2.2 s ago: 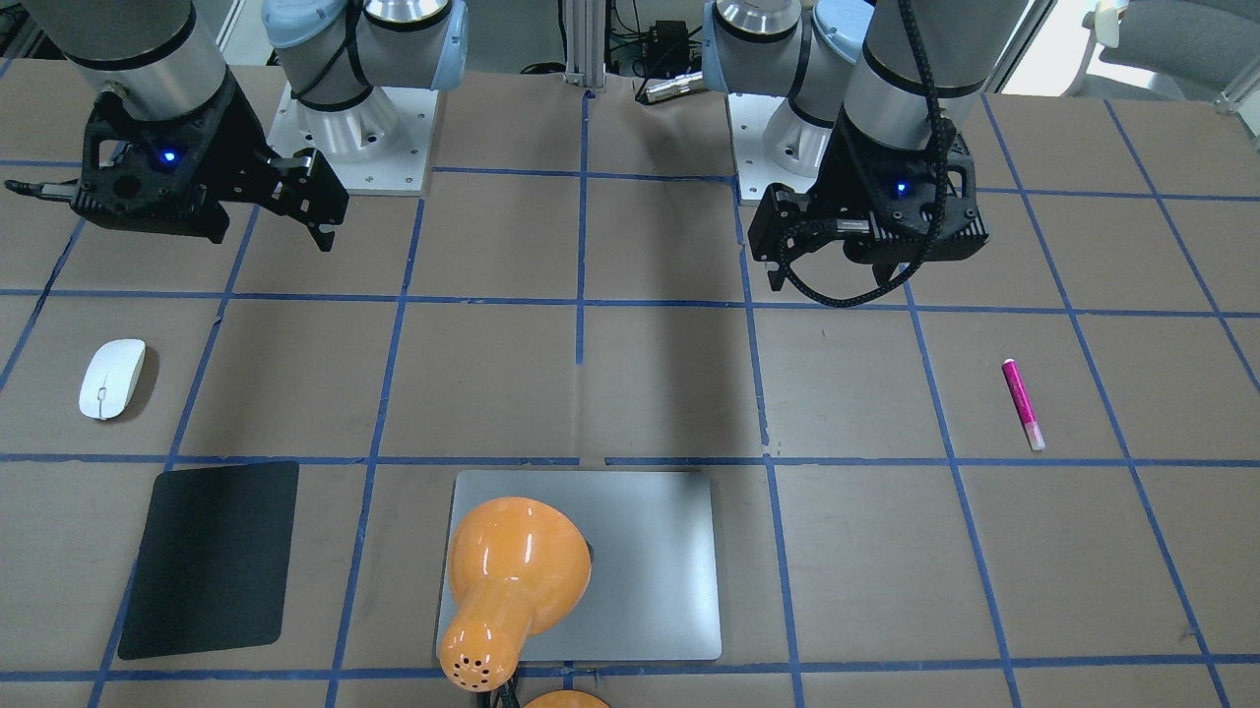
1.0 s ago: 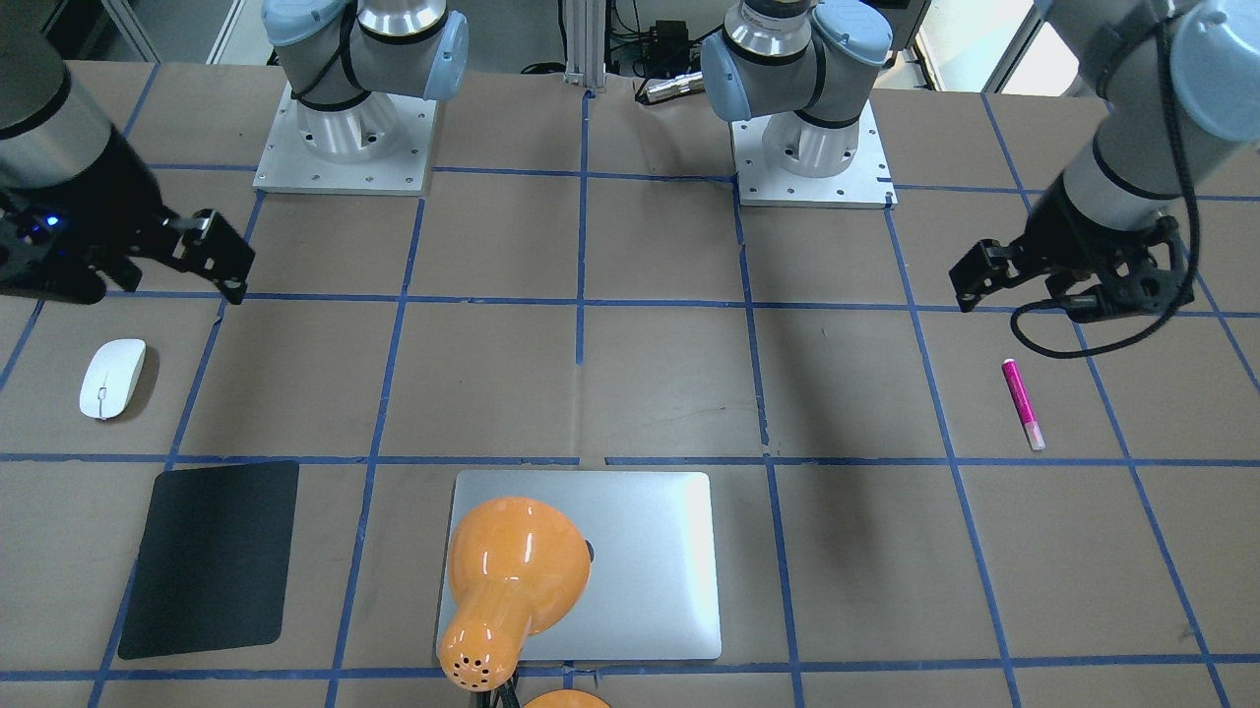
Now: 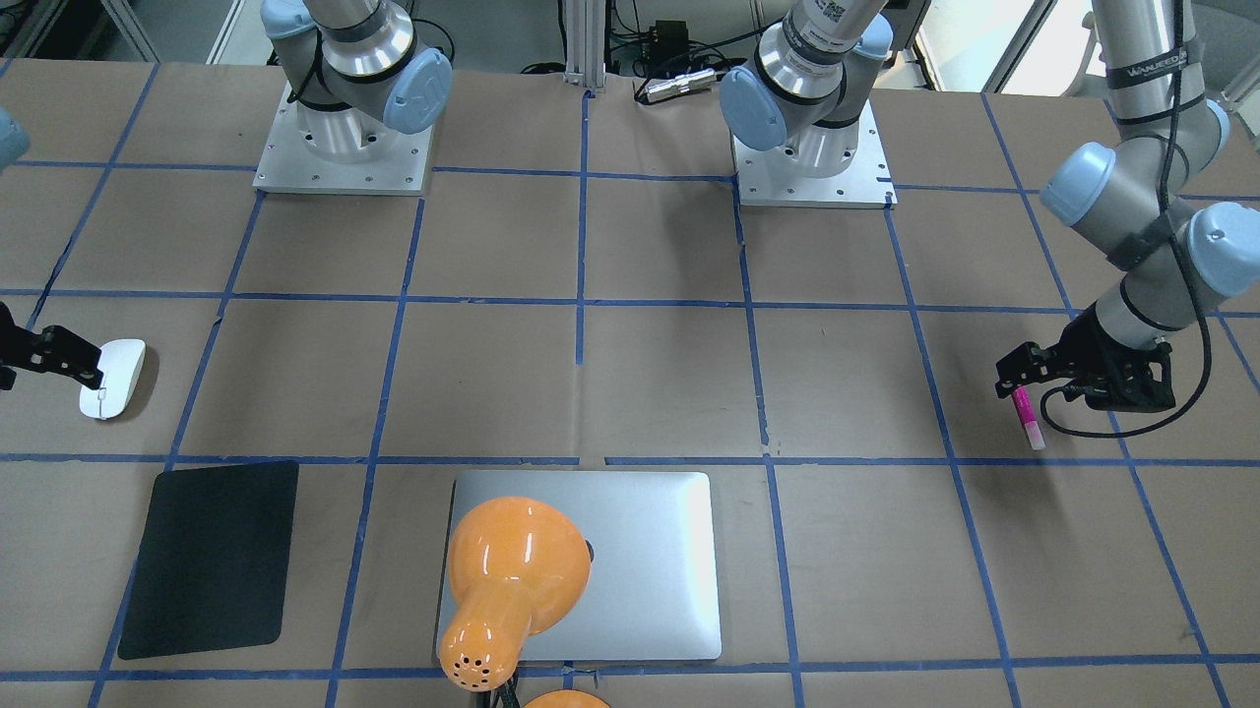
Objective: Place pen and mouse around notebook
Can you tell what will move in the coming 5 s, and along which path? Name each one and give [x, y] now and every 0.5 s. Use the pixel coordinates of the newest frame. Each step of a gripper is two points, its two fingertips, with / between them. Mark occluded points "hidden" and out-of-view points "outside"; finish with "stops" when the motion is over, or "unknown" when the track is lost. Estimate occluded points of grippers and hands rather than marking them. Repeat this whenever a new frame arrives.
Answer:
pink pen: [1024, 403] [1024, 403] [993, 403] [900, 402] [807, 401] [695, 380] [593, 359] [584, 365] stops
white computer mouse: [112, 378] [112, 378] [112, 378] [110, 378] [109, 378] [96, 382] [84, 389] [90, 397] stops
robot's left gripper: [1062, 395]/[1000, 392] [1051, 409]/[995, 406] [1024, 411]/[1007, 410] [995, 406]/[985, 409] [849, 407]/[842, 415] [664, 370]/[659, 380] [601, 357]/[598, 367] [588, 366]/[586, 376] [590, 358]/[583, 383] [648, 305]/[601, 355] [752, 266]/[675, 286]
robot's right gripper: [95, 383]/[13, 382] [117, 394]/[41, 398] [134, 394]/[61, 398] [139, 392]/[68, 395] [134, 390]/[72, 391] [127, 388]/[79, 389] [100, 397]/[47, 397] [124, 428]/[75, 429] [134, 421]/[64, 434] [137, 409]/[59, 426] [139, 407]/[64, 423]

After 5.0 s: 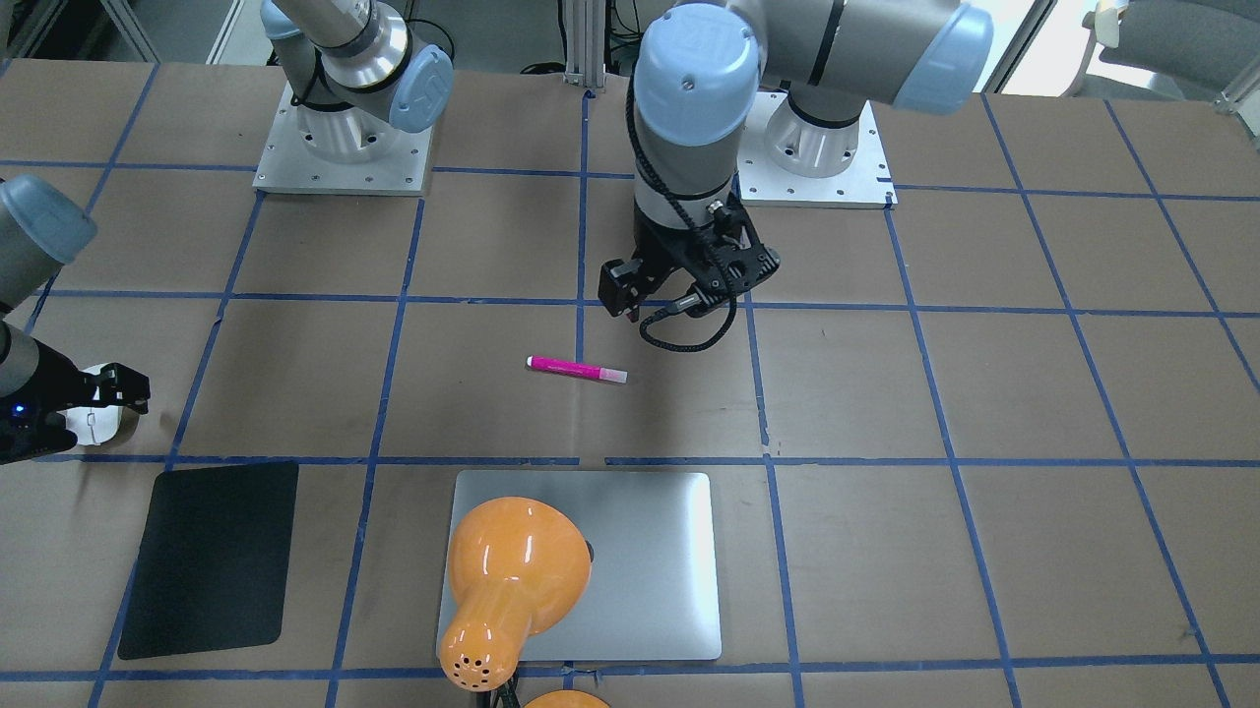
white computer mouse: [94, 403] [94, 403] [96, 406] [129, 457] [161, 509] [194, 561] [207, 562] stops
robot's left gripper: [758, 266]/[680, 284] [840, 263]/[749, 254] [850, 258]/[758, 252] stops
robot's right gripper: [139, 407]/[64, 423] [129, 410]/[77, 421] [118, 412]/[70, 421] [133, 464]/[78, 472] [195, 553]/[141, 555] [218, 577]/[166, 578] [234, 578]/[182, 579] [235, 563]/[151, 563] [224, 454]/[135, 446] [302, 281]/[214, 268] [312, 208]/[223, 193]

